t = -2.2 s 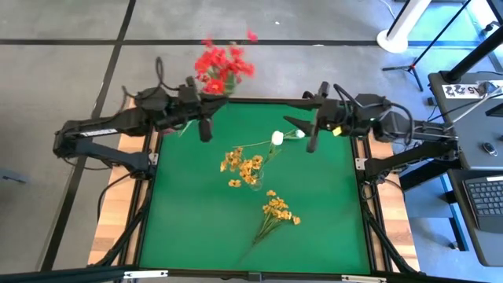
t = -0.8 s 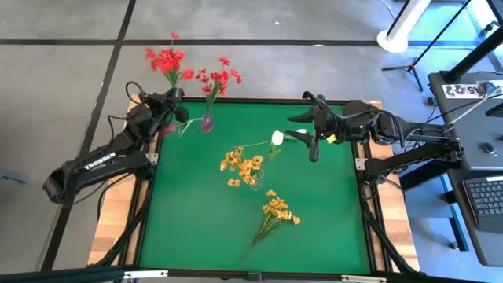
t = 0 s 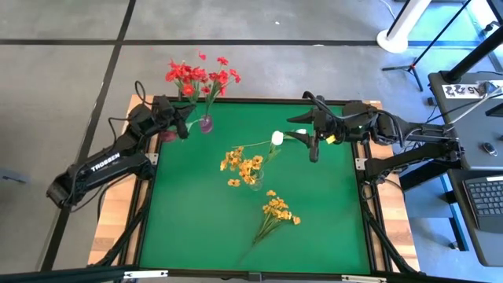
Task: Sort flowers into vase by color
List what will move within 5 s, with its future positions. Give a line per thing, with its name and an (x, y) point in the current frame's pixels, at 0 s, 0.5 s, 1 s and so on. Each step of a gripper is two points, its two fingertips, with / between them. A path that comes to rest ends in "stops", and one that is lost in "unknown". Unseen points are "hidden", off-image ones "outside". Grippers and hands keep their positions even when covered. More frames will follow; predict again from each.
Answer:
red flower bunch: (189, 84) (198, 83) (201, 84) (200, 85) (196, 85) (198, 86) (201, 86) (202, 88) (203, 93) (207, 98) (206, 124)
red flower bunch: (216, 84) (216, 83) (212, 81) (211, 79) (211, 80) (212, 80) (212, 80) (212, 80) (210, 80) (203, 81) (203, 81)
robot's left gripper: (196, 105)/(196, 105) (203, 101)/(203, 101) (208, 105)/(208, 105) (207, 102)/(207, 102) (201, 101)/(201, 101) (203, 104)/(203, 104) (203, 104)/(203, 104) (206, 102)/(206, 102) (205, 105)/(209, 110) (199, 102)/(205, 109) (193, 96)/(200, 102)

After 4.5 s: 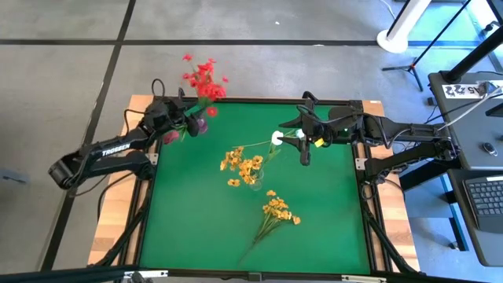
red flower bunch: (207, 98) (206, 124) (205, 135) (206, 135) (206, 135) (206, 135) (207, 135) (209, 134) (209, 134) (208, 134) (210, 128)
robot's left gripper: (199, 102)/(205, 109) (193, 96)/(200, 102) (183, 82)/(190, 89) (175, 84)/(180, 95) (198, 117)/(201, 128) (202, 140)/(204, 152) (209, 144)/(211, 155) (204, 125)/(208, 135) (202, 118)/(207, 128) (209, 150)/(211, 161) (213, 140)/(214, 146)
robot's right gripper: (278, 138)/(280, 127) (278, 138)/(280, 127) (278, 138)/(280, 127) (302, 128)/(305, 117) (304, 128)/(306, 117) (304, 128)/(306, 118) (304, 130)/(306, 119) stops

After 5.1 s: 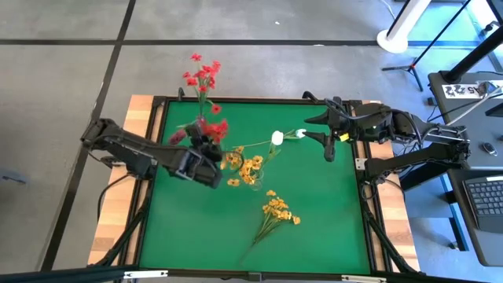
red flower bunch: (211, 127) (200, 110) (198, 111) (198, 112) (197, 115) (195, 121) stops
robot's left gripper: (212, 135)/(213, 140) (196, 109)/(198, 113) (184, 98)/(188, 102) (184, 102)/(188, 106) (183, 102)/(187, 107) (181, 92)/(186, 97) (226, 163)/(227, 171) (244, 227)/(244, 235) (256, 236)/(259, 248) (252, 230)/(257, 241) (252, 228)/(252, 229)

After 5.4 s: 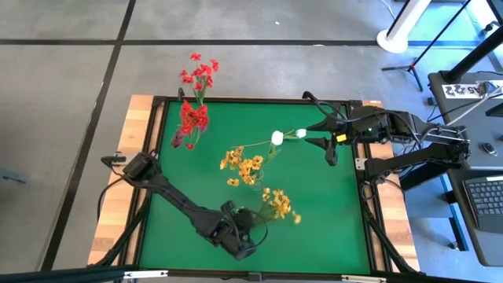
yellow flower bunch: (270, 211) (260, 211) (261, 211) (261, 211) (262, 212) (263, 214) (257, 217) (278, 196) (293, 175) (298, 176) (302, 172)
robot's left gripper: (250, 224)/(250, 224) (244, 225)/(244, 225) (249, 233)/(250, 237) (245, 223)/(248, 233) (247, 219)/(250, 228) (247, 223)/(248, 223) (246, 226)/(246, 226) (266, 205)/(266, 205) (276, 176)/(277, 176) (288, 182)/(288, 182) (289, 185)/(290, 185)
robot's right gripper: (305, 140)/(307, 130) (307, 139)/(309, 129) (308, 138)/(310, 129) (308, 139)/(310, 130) (310, 141)/(311, 131) (312, 147)/(312, 137) (321, 146)/(319, 135) (303, 170)/(298, 158) (298, 190)/(294, 178) (288, 195)/(284, 182) (287, 192)/(283, 179)

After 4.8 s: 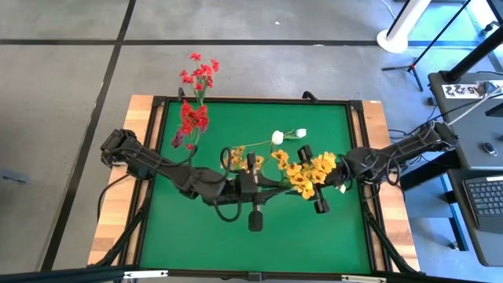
yellow flower bunch: (302, 175) (304, 168) (306, 162) (310, 158) (314, 154) (314, 152) (298, 158) (282, 165) (269, 171) (264, 175) (262, 177)
robot's left gripper: (288, 186)/(288, 186) (294, 176)/(294, 176) (298, 174)/(298, 175) (270, 177)/(272, 186) (220, 187)/(225, 195) (226, 192)/(230, 199) (232, 192)/(235, 197) (232, 192)/(235, 198) (232, 193)/(236, 199) stops
robot's right gripper: (286, 192)/(282, 180) (288, 190)/(284, 176) (282, 182)/(282, 181) (290, 178)/(290, 178) (309, 168)/(309, 167) (288, 165)/(288, 164) (263, 167)/(263, 167) (261, 171)/(261, 171) (261, 178)/(262, 165) (258, 183)/(260, 162) (266, 188)/(266, 166)

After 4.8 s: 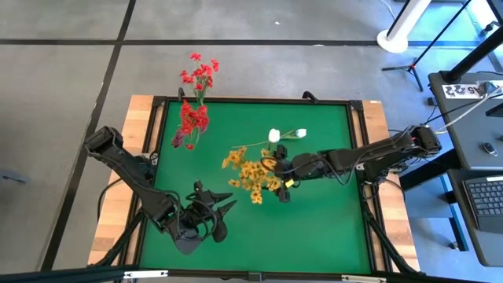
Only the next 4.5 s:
white tulip: (280, 139) (280, 139) (280, 139) (280, 139) (280, 139) (280, 139) (287, 132) (300, 118) (295, 116) (291, 116)
robot's left gripper: (233, 195)/(236, 201) (233, 197)/(237, 203) (232, 199)/(235, 205) (226, 202)/(229, 209) (228, 200)/(231, 206) (228, 202)/(232, 209) (229, 203)/(232, 210) (228, 199)/(231, 206) (238, 173)/(242, 181) (253, 163)/(256, 171)
robot's right gripper: (260, 186)/(260, 165) (277, 185)/(276, 164) (302, 170)/(305, 148) (297, 149)/(303, 133) (288, 141)/(291, 130) (288, 143)/(291, 134) (298, 136)/(298, 135) (316, 120)/(316, 120) (314, 113)/(314, 113) (304, 119)/(304, 119)

